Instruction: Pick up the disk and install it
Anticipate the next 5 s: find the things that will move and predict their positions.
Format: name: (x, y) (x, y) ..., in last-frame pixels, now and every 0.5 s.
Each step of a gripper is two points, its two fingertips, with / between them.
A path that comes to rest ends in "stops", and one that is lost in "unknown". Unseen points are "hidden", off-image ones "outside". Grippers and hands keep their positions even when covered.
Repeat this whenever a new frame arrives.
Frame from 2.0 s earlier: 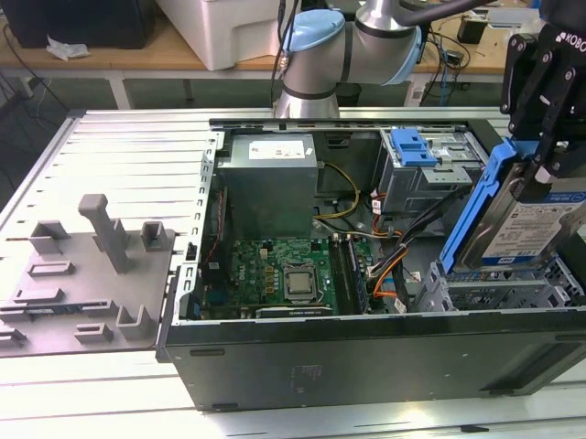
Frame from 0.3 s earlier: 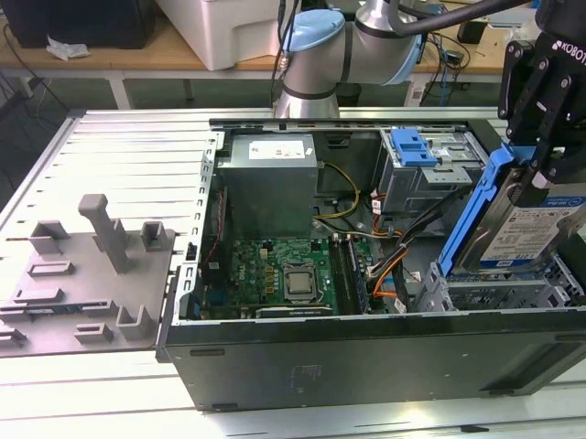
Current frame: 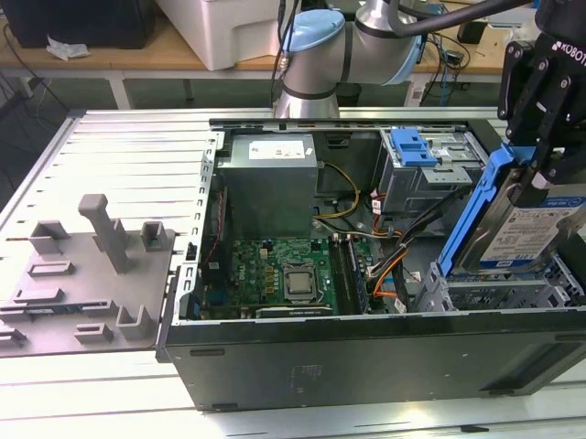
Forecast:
hard disk in blue caddy: (521, 216) (520, 217) (520, 219) (519, 220) (518, 222) (517, 224) (516, 226) (515, 228) (514, 231) (512, 233) (510, 236)
gripper: (508, 181)/(522, 202) (507, 182)/(521, 204) (506, 184)/(521, 206) (505, 186)/(520, 207) (504, 188)/(518, 210) (503, 190)/(517, 212) (502, 192)/(516, 214) (501, 194)/(515, 216) (499, 197)/(513, 219) (497, 200)/(511, 222) (495, 204)/(508, 225)

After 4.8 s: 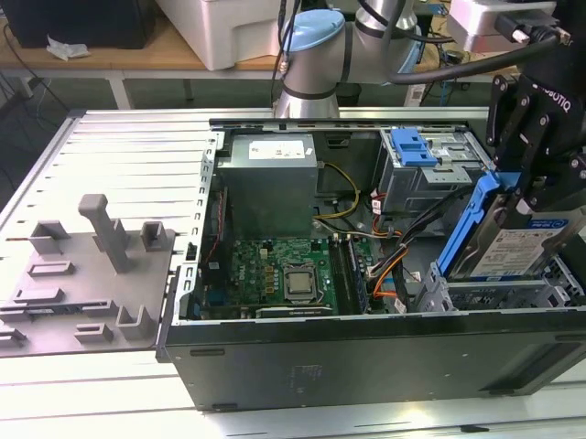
hard disk in blue caddy: (511, 235) (509, 238) (508, 241) (506, 243) (505, 245) (503, 247) (502, 249) (492, 268) (479, 292) (472, 305) (472, 305)
gripper: (496, 202)/(509, 224) (494, 205)/(507, 227) (493, 208)/(506, 230) (491, 210)/(504, 232) (490, 213)/(503, 235) (489, 215)/(501, 237) (488, 217)/(500, 239) stops

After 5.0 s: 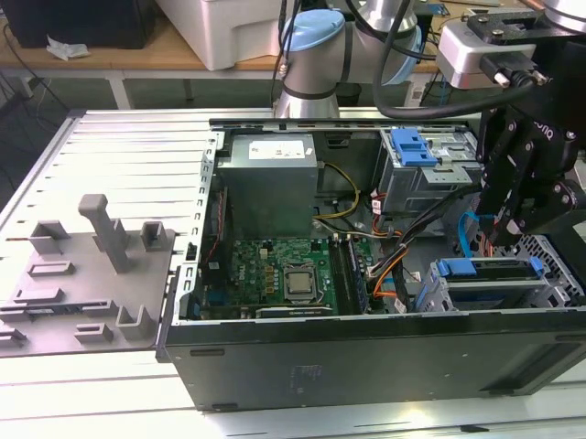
gripper: (486, 215)/(501, 243) (486, 215)/(501, 243) (486, 215)/(501, 243) (485, 214)/(501, 240) (482, 206)/(498, 229) (485, 208)/(503, 231) (491, 212)/(509, 234) (495, 215)/(514, 237) (495, 206)/(514, 226) (501, 202)/(520, 221) (505, 198)/(524, 216)

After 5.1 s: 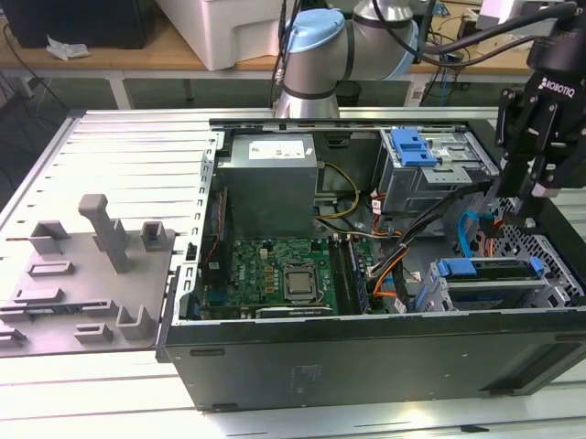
gripper: (506, 198)/(525, 216) (507, 196)/(525, 213) (504, 196)/(521, 214) (506, 197)/(521, 214) (507, 192)/(521, 208) (512, 191)/(525, 207) (510, 193)/(521, 209) (522, 198)/(534, 212) (516, 194)/(528, 206) stops

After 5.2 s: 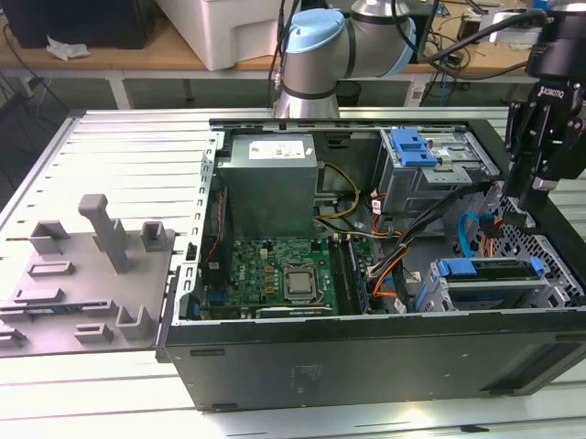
gripper: (515, 197)/(530, 210) (513, 198)/(527, 210) (510, 199)/(522, 211) (509, 201)/(521, 213) (510, 204)/(525, 216) (511, 206)/(526, 218) (509, 207)/(523, 219) (508, 209)/(522, 220) (509, 212)/(519, 221) stops

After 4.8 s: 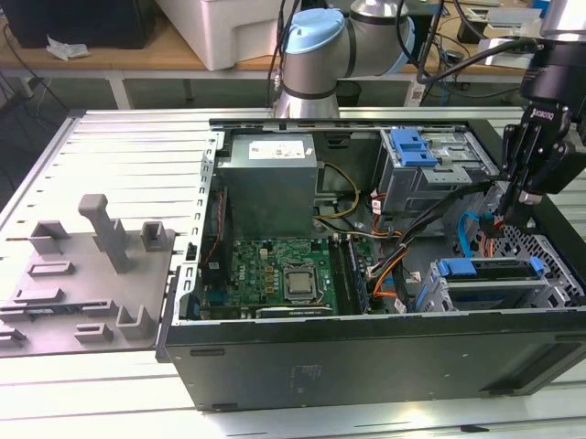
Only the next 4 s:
gripper: (509, 215)/(517, 222) (510, 217)/(516, 223) (510, 217)/(516, 223) (511, 218)/(515, 222) (512, 218)/(515, 221) (512, 217)/(515, 220) (513, 215)/(516, 217) (510, 212)/(513, 215) (503, 213)/(506, 215)

